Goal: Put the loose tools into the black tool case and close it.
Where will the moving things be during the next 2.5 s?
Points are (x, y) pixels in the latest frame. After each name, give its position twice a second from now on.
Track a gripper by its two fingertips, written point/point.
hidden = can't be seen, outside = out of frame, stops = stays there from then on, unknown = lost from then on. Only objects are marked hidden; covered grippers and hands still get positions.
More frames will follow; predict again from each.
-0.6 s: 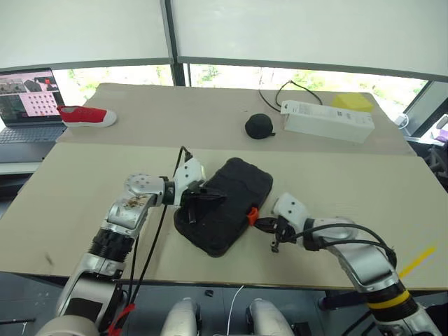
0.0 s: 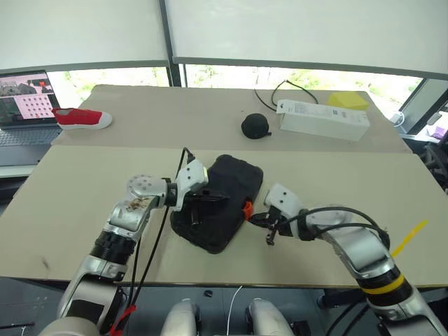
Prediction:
black tool case with orange latch: (218, 204) (217, 204) (213, 204) (207, 205) (206, 206) (211, 205)
left gripper: (229, 196)/(230, 198) (228, 198)/(229, 200) (224, 199)/(225, 201) (220, 198)/(221, 201) (199, 198)/(204, 209) (122, 215)/(140, 237)
right gripper: (249, 218)/(248, 220) (250, 215)/(250, 217) (245, 214)/(244, 216) (239, 214)/(238, 216) (250, 213)/(248, 221) (304, 202)/(294, 231)

